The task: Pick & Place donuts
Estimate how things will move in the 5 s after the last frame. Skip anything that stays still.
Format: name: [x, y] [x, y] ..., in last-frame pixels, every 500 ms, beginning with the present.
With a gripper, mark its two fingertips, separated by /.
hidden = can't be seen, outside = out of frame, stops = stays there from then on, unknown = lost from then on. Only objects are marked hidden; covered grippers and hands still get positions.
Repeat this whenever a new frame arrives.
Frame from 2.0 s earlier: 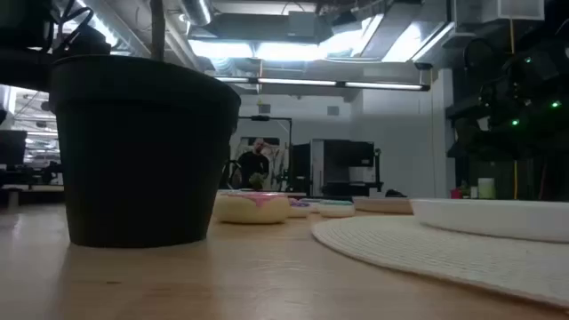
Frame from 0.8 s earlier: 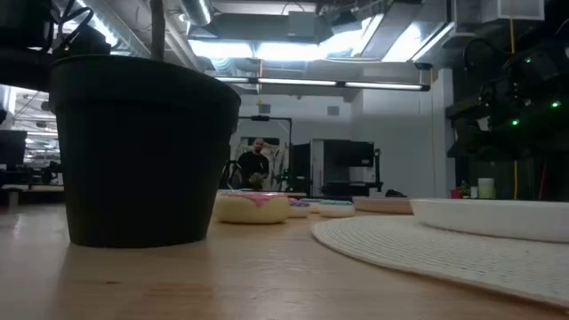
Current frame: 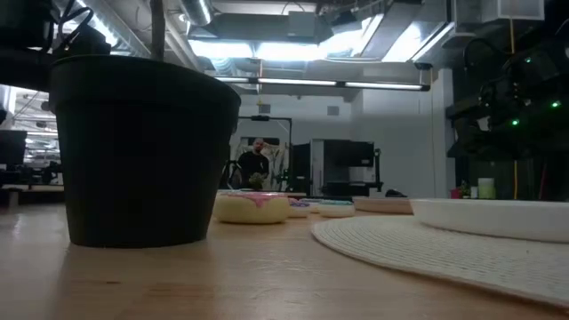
left gripper: [147, 111]/[142, 111] [149, 111]/[142, 111] [164, 117]/[153, 117] [180, 127]/[166, 127] [196, 145]/[183, 144] [211, 166]/[198, 164] [218, 191]/[205, 189] [216, 198]/[206, 196] [214, 190]/[208, 188] [211, 165]/[207, 161] [208, 126]/[204, 122]

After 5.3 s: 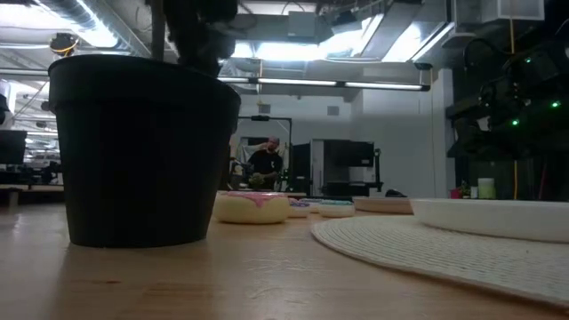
blue frosted donut: hidden [250, 66] [293, 50] [325, 51] [350, 62] [386, 94] [409, 111] [422, 123] [442, 147] [463, 171] [476, 186]
left gripper: [206, 103]/[203, 99] [242, 60]/[242, 56] [282, 46]/[285, 42] [314, 47]/[317, 42] [338, 58]/[341, 54] [372, 90]/[377, 86] [396, 106]/[401, 102] [408, 118]/[414, 113] [429, 141]/[435, 137] [450, 165]/[456, 161] [463, 180]/[469, 176]

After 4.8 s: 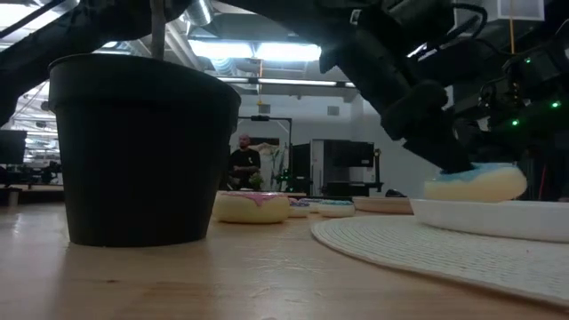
blue frosted donut: [476, 185] [476, 188] [468, 196] [468, 198] [468, 201] stops
left gripper: [462, 179]/[469, 175] [463, 181]/[469, 178] [453, 189]/[465, 187] [442, 165]/[454, 159] [430, 140]/[443, 132] [414, 116]/[428, 105] [388, 103]/[408, 88] [374, 101]/[396, 83] [344, 85]/[364, 71] [303, 71]/[318, 62] [270, 65]/[276, 60]

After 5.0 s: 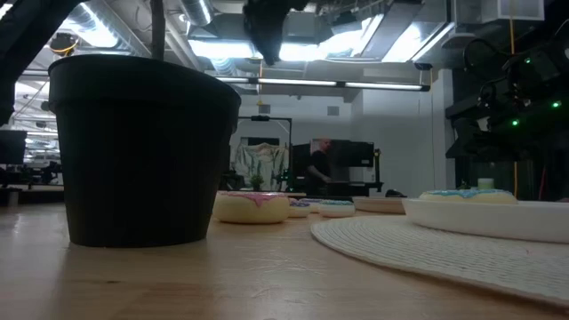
left gripper: [270, 65]/[276, 60] [230, 89]/[233, 86] [196, 120]/[182, 118] [192, 151]/[175, 149] [188, 181]/[167, 180] [187, 201]/[167, 199] [186, 204]/[172, 202] [185, 204]/[175, 201] [184, 203]/[177, 200] [187, 198]/[182, 194] [202, 170]/[199, 166]

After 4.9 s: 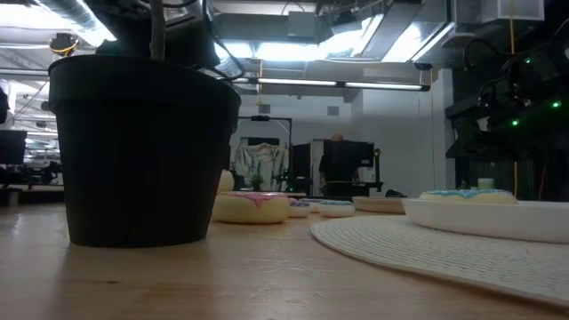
chocolate frosted donut: [203, 184] [226, 142] [247, 110] [266, 95] [284, 80] [297, 68] [298, 64] [296, 65] [298, 62] [300, 61] [301, 59]
left gripper: [197, 179]/[194, 174] [220, 136]/[218, 131] [239, 106]/[239, 100] [256, 92]/[257, 86] [272, 78]/[275, 72] [283, 68]/[287, 62] [283, 65]/[287, 58] [281, 66]/[285, 59] [283, 63]/[288, 56] [285, 62]/[289, 54] [286, 60]/[291, 53]
right gripper: [446, 154]/[448, 156] [441, 150]/[443, 153] [436, 132]/[442, 138] [432, 92]/[448, 105] [429, 51]/[455, 71] [414, 24]/[443, 50] [372, 21]/[402, 49] [327, 27]/[360, 55] [313, 31]/[339, 61] [311, 34]/[334, 61] [308, 37]/[329, 61]

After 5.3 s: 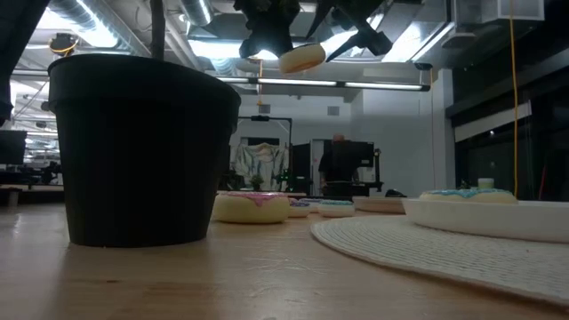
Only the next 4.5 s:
chocolate frosted donut: [302, 58] [301, 58] [301, 60] [303, 60] [312, 66] [343, 52] [385, 46] [428, 60] [477, 96] [521, 130]
left gripper: [287, 60]/[292, 52] [287, 60]/[292, 52] [285, 63]/[295, 52] [283, 67]/[299, 53] [279, 75]/[293, 61] stops
right gripper: [307, 38]/[326, 61] [314, 44]/[321, 57] [317, 45]/[321, 54] [318, 46]/[322, 52] [327, 48]/[331, 54] [354, 36]/[358, 41] [390, 31]/[392, 37] [427, 46]/[429, 53] [471, 80]/[473, 88] [511, 111]/[513, 119]

